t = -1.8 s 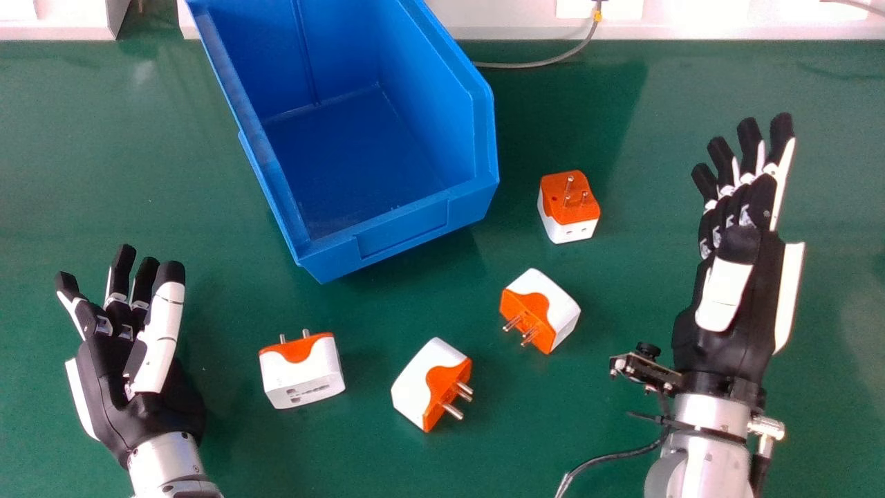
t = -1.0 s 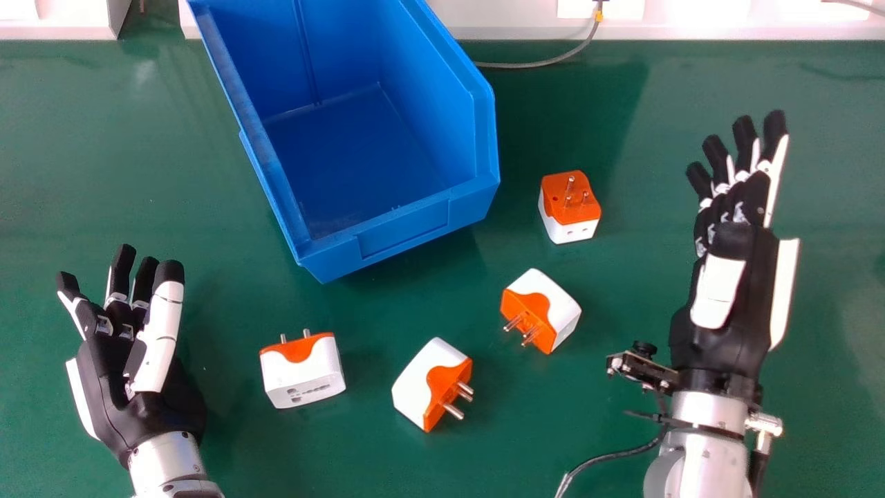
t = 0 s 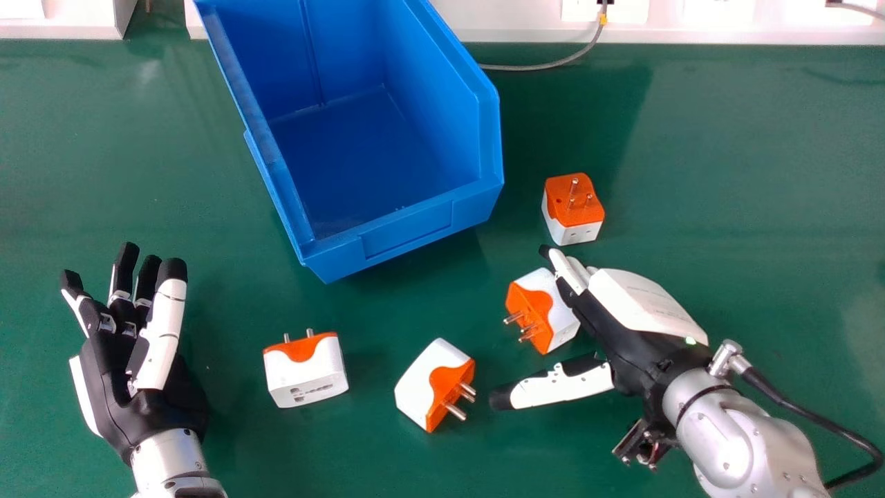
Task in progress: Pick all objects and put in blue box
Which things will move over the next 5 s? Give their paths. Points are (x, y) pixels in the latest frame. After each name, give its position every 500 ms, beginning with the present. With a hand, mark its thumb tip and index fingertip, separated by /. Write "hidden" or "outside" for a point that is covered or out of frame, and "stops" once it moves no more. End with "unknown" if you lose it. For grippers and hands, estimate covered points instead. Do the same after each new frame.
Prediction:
white and orange plug adapter: (543, 310) (527, 304) (511, 297) (503, 262) (498, 220) (492, 178) (447, 152) (402, 125) (372, 114) (393, 154) (393, 158)
white and orange plug adapter: (436, 385) (424, 385) (412, 386) (413, 384) (418, 382) stops
white and orange plug adapter: (573, 209) (555, 198) (537, 186) (539, 182) (545, 180) (552, 178) stops
white and orange plug adapter: (306, 369) (293, 373) (280, 377) (282, 375) (287, 371) stops
left robot hand: (174, 264)/(130, 248) (167, 265)/(124, 249) (160, 265)/(117, 250) (159, 264)/(117, 249) (160, 262)/(117, 247) (160, 260)/(118, 245) (160, 254)/(118, 239) stops
right robot hand: (495, 401)/(542, 250) (494, 379)/(524, 235) (493, 356)/(507, 220) (481, 321)/(490, 192) (467, 283)/(474, 161) (454, 245)/(458, 130) (426, 217)/(412, 108) (398, 190)/(366, 87) (379, 161)/(323, 55) (390, 160)/(305, 20) (378, 284)/(332, 119)

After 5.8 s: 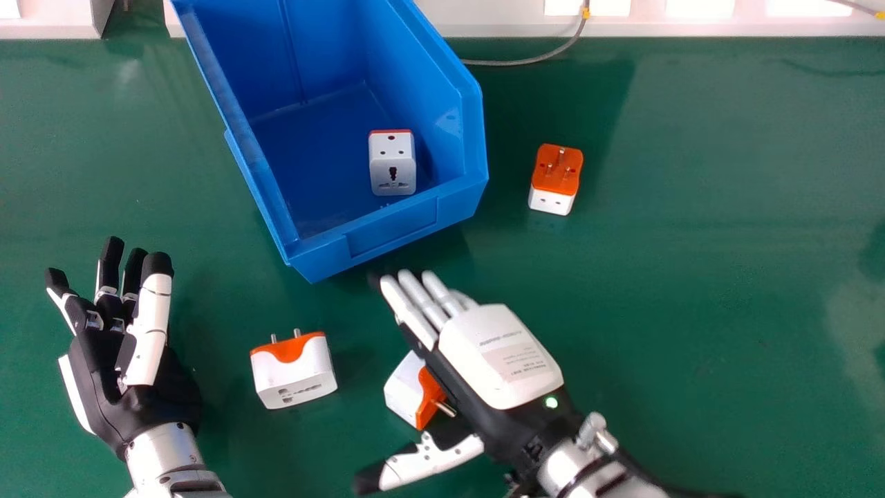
white and orange plug adapter: (393, 163) (393, 163) (393, 163) (393, 163) (393, 163) (393, 162) (394, 159) (394, 157) (393, 154) (391, 149) (389, 144)
white and orange plug adapter: (423, 385) (430, 387) (434, 385) (428, 394) (411, 315) (397, 116) (312, 0) (346, 117) (358, 185) (338, 180) (318, 175)
left robot hand: (158, 259)/(115, 242) (159, 257)/(115, 241) (159, 255)/(115, 239) (160, 253)/(116, 238) (165, 255)/(119, 238) (160, 255)/(116, 239) (156, 248)/(115, 232) (157, 244)/(116, 228) (159, 242)/(117, 225) stops
right robot hand: (358, 483)/(373, 278) (357, 470)/(375, 306) (397, 436)/(380, 308) (398, 452)/(385, 356) (378, 380)/(373, 282) (349, 184)/(369, 87) (275, 61)/(286, 0) (337, 145)/(289, 37) (395, 192)/(325, 52) (450, 183)/(410, 32) (504, 175)/(496, 12)

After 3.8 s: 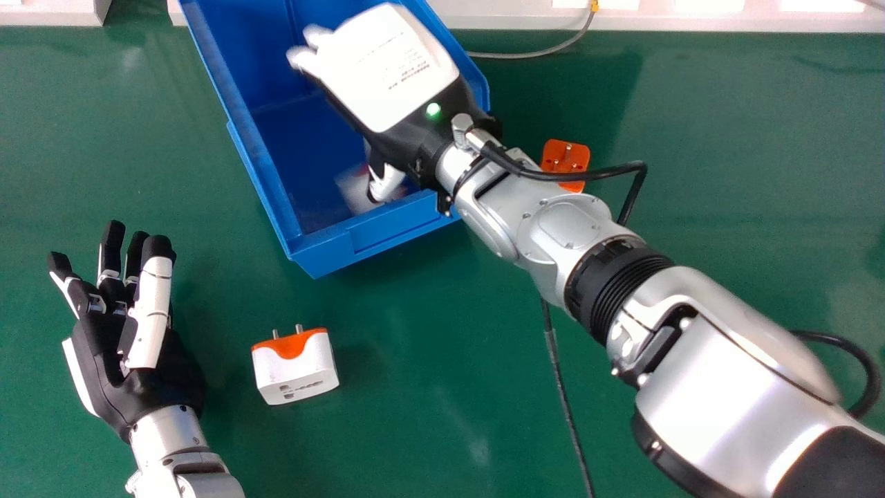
white and orange plug adapter: (366, 187) (346, 182) (326, 177) (306, 172) stops
white and orange plug adapter: (563, 174) (561, 174) (559, 173) (557, 173) (558, 174) (565, 193) (568, 192) (555, 117) (543, 58) hidden hidden
right robot hand: (373, 195)/(290, 59) (428, 187)/(376, 40) (482, 178)/(462, 20) (536, 170)/(548, 0) (532, 233)/(538, 84) (550, 268)/(538, 158) (573, 233)/(544, 161) (554, 158)/(537, 79) (539, 98)/(532, 14) outside outside

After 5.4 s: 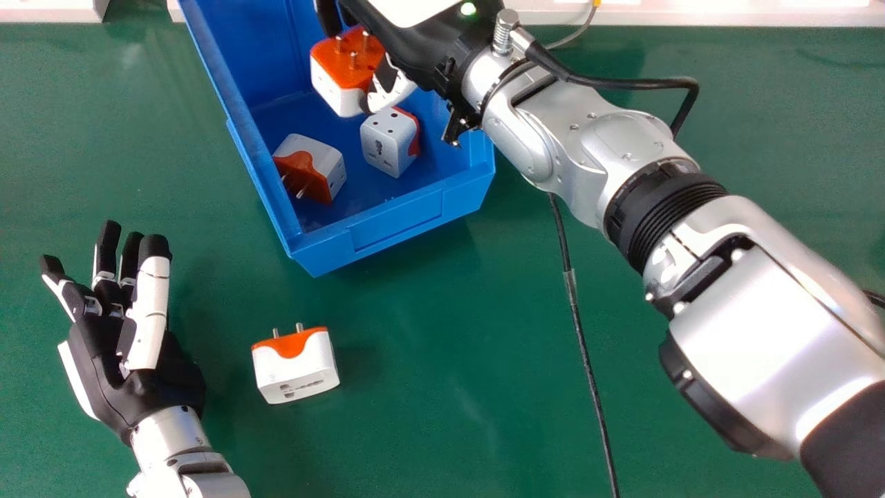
white and orange plug adapter: (310, 169) (295, 134) (295, 134) (294, 135) (294, 136) (293, 137) (292, 138) (291, 141) (287, 145) stops
white and orange plug adapter: (347, 72) (358, 166) (358, 166) (358, 166) (358, 166) (358, 166) (357, 169) (355, 172) (352, 176) stops
white and orange plug adapter: (295, 365) (295, 365) (295, 365) (295, 365) (295, 365) (295, 365) (292, 368) (290, 370) (289, 376) (296, 387) (303, 398)
left robot hand: (155, 241)/(112, 225) (155, 241)/(109, 225) (155, 242)/(111, 225) (151, 240)/(109, 224) (148, 238)/(107, 223) (144, 237)/(105, 221) (136, 238)/(96, 224) (130, 240)/(88, 228) stops
right robot hand: (365, 104)/(330, 28) (380, 107)/(329, 55) (369, 138)/(295, 0) (350, 236)/(248, 75) (331, 333)/(201, 149) (312, 430)/(155, 224) (336, 468)/(192, 321) (353, 497)/(220, 400) (341, 497)/(217, 409) (328, 490)/(229, 412) (316, 484)/(241, 414)

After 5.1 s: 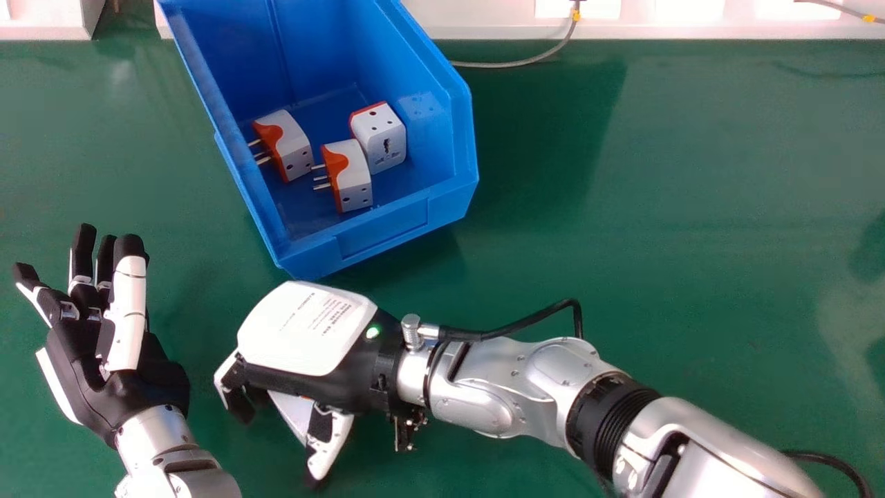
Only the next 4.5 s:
white and orange plug adapter: (378, 137) (387, 131) (387, 131) (387, 131) (386, 128) (384, 124) (378, 112) (370, 96) stops
white and orange plug adapter: (282, 145) (290, 138) hidden (290, 138) (290, 137) (290, 135) (290, 133) (290, 131) (295, 130) (290, 137)
white and orange plug adapter: (346, 176) (355, 170) hidden (355, 170) (353, 168) (351, 165) (339, 167) (328, 172) (332, 172) (328, 177)
white and orange plug adapter: (304, 400) (307, 332) (256, 260) (279, 36) (321, 74) (363, 113) (391, 142) stops
left robot hand: (130, 241)/(87, 228) (135, 241)/(94, 230) (138, 235)/(97, 224) (140, 232)/(98, 219) (140, 232)/(98, 219) (141, 231)/(98, 219) (141, 231)/(98, 219) (142, 233)/(99, 221) (149, 236)/(107, 222) (157, 245)/(114, 228)
right robot hand: (314, 483)/(243, 415) (317, 405)/(239, 339) (250, 358)/(162, 274) (243, 127)/(187, 11) (292, 135)/(220, 20) (341, 143)/(254, 30) (377, 160)/(262, 19) (361, 155)/(248, 0) (333, 100)/(332, 0) (489, 172)/(571, 75)

